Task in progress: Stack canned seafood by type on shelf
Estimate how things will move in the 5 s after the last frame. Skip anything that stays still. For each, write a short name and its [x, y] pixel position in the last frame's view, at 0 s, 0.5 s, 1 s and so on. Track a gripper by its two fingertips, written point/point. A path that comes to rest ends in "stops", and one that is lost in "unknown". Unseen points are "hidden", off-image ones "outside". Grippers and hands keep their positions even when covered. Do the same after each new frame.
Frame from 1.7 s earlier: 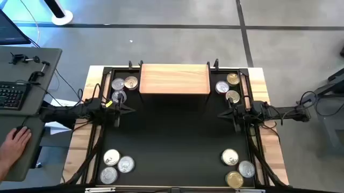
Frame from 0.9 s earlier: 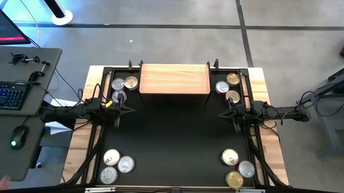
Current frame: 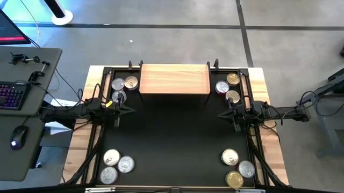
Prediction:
pale-lidded can with pink and blue label: [230, 157] [230, 157] [230, 157] [230, 157] [230, 157] [230, 157] [230, 157] [230, 157] [223, 154] [206, 147] [190, 140]
left gripper: [135, 110]/[135, 111] [135, 110]/[135, 111] [135, 110]/[135, 111] [135, 110]/[135, 111] [135, 110]/[135, 111] [135, 110]/[135, 111] [128, 101]/[128, 102] [132, 92]/[132, 93] [155, 103]/[155, 105] [158, 113]/[158, 114] [161, 122]/[160, 124]
right gripper: [217, 116]/[217, 115] [217, 116]/[217, 115] [217, 116]/[217, 115] [218, 113]/[218, 112] [220, 109]/[220, 107] [219, 102]/[219, 101] [204, 107]/[204, 106] [205, 134]/[199, 133] [226, 149]/[213, 147] [209, 146]/[198, 140] [193, 144]/[184, 134]

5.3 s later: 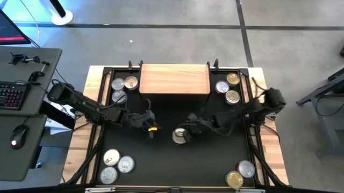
pale-lidded can with pink and blue label: [180, 136] [177, 135] [174, 134] [169, 135] [164, 137] [160, 139] [156, 142] [154, 143] [153, 143] hidden hidden
left gripper: [162, 128]/[162, 129] [164, 129]/[163, 131] [165, 131]/[165, 133] [165, 133]/[165, 135] [164, 135]/[163, 137] [157, 127]/[156, 128] [146, 112]/[146, 113] [140, 99]/[140, 100] [137, 95]/[137, 96] [135, 92]/[135, 93] [134, 88]/[134, 89]
right gripper: [183, 142]/[176, 130] [180, 141]/[174, 128] [177, 140]/[172, 127] [175, 139]/[170, 127] [174, 138]/[168, 127] [171, 139]/[164, 128] [168, 142]/[159, 129] [162, 148]/[151, 135] [157, 150]/[149, 137] [164, 132]/[158, 119] [170, 114]/[167, 101]

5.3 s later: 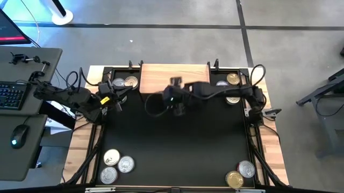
left gripper: [133, 86]/[133, 87] [137, 86]/[138, 87] [141, 85]/[141, 86] [141, 85]/[141, 86] [141, 85]/[141, 86] [141, 85]/[141, 86] [142, 89]/[143, 90] [144, 94]/[145, 96] [145, 96]/[145, 97] [145, 97]/[145, 98] [156, 124]/[155, 126]
right gripper: [174, 103]/[173, 90] [202, 81]/[202, 68] [200, 83]/[201, 69] [198, 83]/[199, 69] [198, 83]/[199, 69] [197, 84]/[200, 68] [195, 84]/[202, 67] [199, 113]/[199, 96] [223, 160]/[210, 147] [241, 183]/[225, 174] [241, 183]/[226, 175]

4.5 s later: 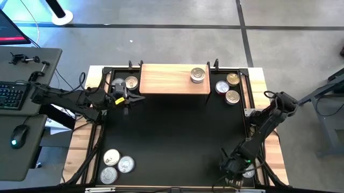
gold can: [234, 180] [234, 180] [210, 167] [200, 154] [189, 140] [178, 127] [178, 128] [178, 129] [178, 129] stops
left gripper: [145, 97]/[145, 98] [156, 124]/[155, 126] [159, 125]/[159, 126] [166, 126]/[165, 127] [172, 126]/[172, 128] [178, 127]/[178, 129] [178, 127]/[177, 129] [177, 127]/[176, 129] [175, 127]/[175, 128] [170, 123]/[170, 125] [165, 120]/[165, 121]
right gripper: [241, 183]/[225, 174] [241, 183]/[226, 175] [218, 169]/[203, 164] [207, 157]/[196, 149] [195, 145]/[189, 135] [184, 133]/[182, 120] [182, 134]/[180, 121] [181, 135]/[178, 122] [179, 135]/[177, 122] [181, 133]/[179, 119] [182, 131]/[181, 116]

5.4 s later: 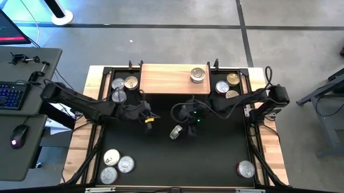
gold can: [176, 132] [174, 134] [172, 133] [169, 129] [178, 78] [182, 77] stops
left gripper: [161, 117]/[161, 118] [160, 117]/[160, 118] [151, 108]/[151, 109] [138, 91]/[138, 92] [137, 87]/[138, 88] [137, 87]/[138, 88] [137, 87]/[138, 88] [137, 87]/[138, 88] [137, 88]/[138, 89] stops
right gripper: [183, 130]/[182, 114] [181, 137]/[173, 124] [178, 138]/[169, 126] [174, 135]/[168, 123] [178, 86]/[181, 72] [181, 84]/[184, 70] [182, 84]/[185, 69] [184, 85]/[186, 69] [192, 86]/[194, 69] [210, 86]/[215, 70] [224, 97]/[230, 82]

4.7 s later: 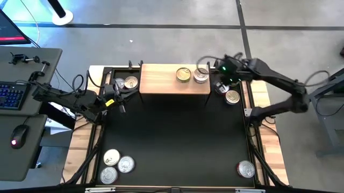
pale-lidded can with pink label: [232, 98] [232, 98] [229, 105] [226, 112] [211, 122] [185, 131] [173, 135] [173, 135] [173, 135] [171, 136] [171, 132]
left gripper: [138, 90]/[139, 91] [138, 90]/[139, 91] [138, 91]/[139, 92] [139, 91]/[139, 92] [147, 103]/[148, 104] [161, 118]/[161, 119] [165, 132]/[164, 133] [167, 136]/[167, 137] stops
right gripper: [218, 86]/[223, 71] [228, 105]/[234, 90] [227, 112]/[230, 98] [226, 119]/[225, 105] [213, 129]/[209, 115] [188, 137]/[183, 124] [178, 140]/[175, 125] [177, 141]/[177, 126] [176, 140]/[174, 127] [174, 139]/[171, 128] [173, 137]/[169, 126]

